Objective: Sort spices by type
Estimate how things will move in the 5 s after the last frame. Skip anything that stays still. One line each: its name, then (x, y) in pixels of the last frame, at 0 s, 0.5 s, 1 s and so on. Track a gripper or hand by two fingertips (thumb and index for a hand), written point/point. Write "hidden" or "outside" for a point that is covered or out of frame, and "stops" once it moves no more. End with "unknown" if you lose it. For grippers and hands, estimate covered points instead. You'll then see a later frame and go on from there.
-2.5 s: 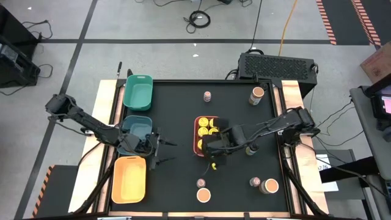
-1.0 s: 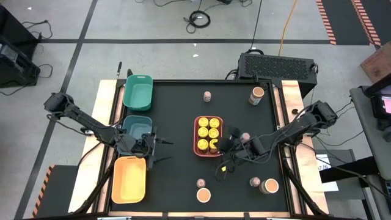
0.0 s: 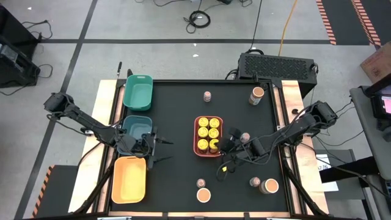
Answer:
left gripper: (173, 144)/(172, 157) (173, 144)/(172, 157) (173, 144)/(172, 157) (173, 144)/(172, 157) (173, 144)/(172, 157) (173, 144)/(172, 157) (173, 144)/(172, 157) (172, 145)/(170, 159) (163, 152)/(161, 169) (155, 159)/(151, 179) (173, 177)/(170, 194)
right gripper: (214, 144)/(218, 152) (215, 144)/(219, 152) (215, 145)/(219, 152) (216, 145)/(219, 152) (215, 145)/(219, 152) (213, 143)/(217, 151) (211, 143)/(216, 151) (210, 145)/(214, 154) (210, 159)/(210, 172) (210, 173)/(206, 190) (222, 186)/(230, 200)

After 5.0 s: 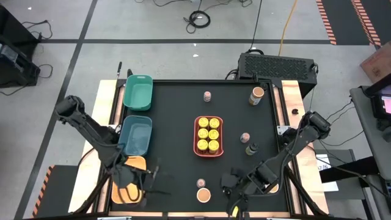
small pink-capped spice bottle: hidden hidden hidden hidden hidden hidden hidden (210, 162) (187, 158) (173, 156) (167, 155)
left gripper: (173, 177)/(170, 194) (172, 160)/(167, 175) (172, 155)/(165, 171) (172, 155)/(165, 171) (172, 155)/(165, 171) (172, 155)/(165, 171) (172, 155)/(165, 171) (172, 155)/(165, 171) (166, 149)/(161, 165) (166, 147)/(163, 163) (168, 147)/(166, 162)
right gripper: (222, 186)/(230, 200) (235, 175)/(244, 186) (240, 173)/(250, 186) (244, 174)/(255, 188) (249, 177)/(257, 187) (251, 178)/(257, 186) (242, 175)/(247, 183) (216, 163)/(221, 170) (185, 155)/(188, 162) (172, 152)/(174, 159) (166, 152)/(169, 159)

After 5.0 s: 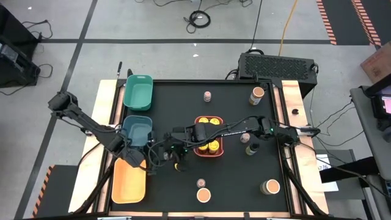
small pink-capped spice bottle: (167, 155) (164, 155) (164, 155) (163, 153) (158, 134) (147, 121) (147, 123) (145, 124) (144, 125) stops
left gripper: (168, 147)/(166, 162) (167, 149)/(166, 160) (167, 151)/(165, 158) (166, 150)/(164, 157) (156, 133)/(161, 139) (144, 121)/(150, 126) (144, 123)/(150, 128) (142, 124)/(148, 129) (141, 125)/(147, 130) stops
right gripper: (166, 152)/(169, 159) (164, 152)/(166, 159) (164, 150)/(166, 159) (165, 147)/(169, 162) (180, 131)/(183, 149) (201, 119)/(200, 136) (210, 123)/(208, 139) stops

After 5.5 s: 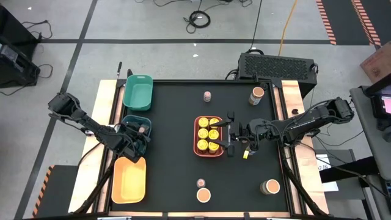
left gripper: (137, 125)/(149, 134) (138, 123)/(151, 133) (139, 122)/(152, 132) (145, 119)/(153, 131) (150, 116)/(154, 130) (155, 112)/(155, 129) (165, 103)/(165, 120) (173, 101)/(170, 115) (186, 76)/(183, 92) (195, 75)/(192, 91) (202, 82)/(200, 97)
right gripper: (210, 125)/(209, 140) (210, 125)/(209, 140) (210, 125)/(209, 140) (210, 124)/(209, 139) (210, 123)/(209, 138) (210, 122)/(209, 137) (210, 125)/(208, 139) (210, 130)/(208, 143) (211, 129)/(209, 142) (218, 119)/(214, 132) (227, 108)/(221, 120)

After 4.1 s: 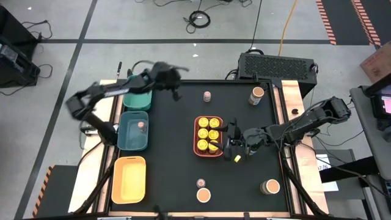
small pink-capped spice bottle: (207, 97) (207, 97) (207, 97) (207, 97) (207, 97) (207, 97) (207, 96) (208, 96) (208, 96) (205, 94) (191, 95)
left gripper: (189, 70)/(186, 87) (196, 76)/(194, 92) (202, 82)/(200, 97) (204, 82)/(201, 97) (207, 84)/(203, 98) (210, 88)/(206, 102) (211, 91)/(207, 102) (210, 93)/(207, 101) (210, 93)/(207, 101) (207, 91)/(205, 99) (193, 92)/(191, 100)
right gripper: (211, 128)/(209, 142) (220, 117)/(216, 130) (226, 108)/(221, 121) stops
human hand: outside outside outside (177, 208)/(166, 210) (181, 206)/(172, 212) (188, 206)/(179, 213) (190, 205)/(183, 213) (191, 204)/(185, 212) (191, 206)/(185, 213) (191, 207)/(185, 213) outside

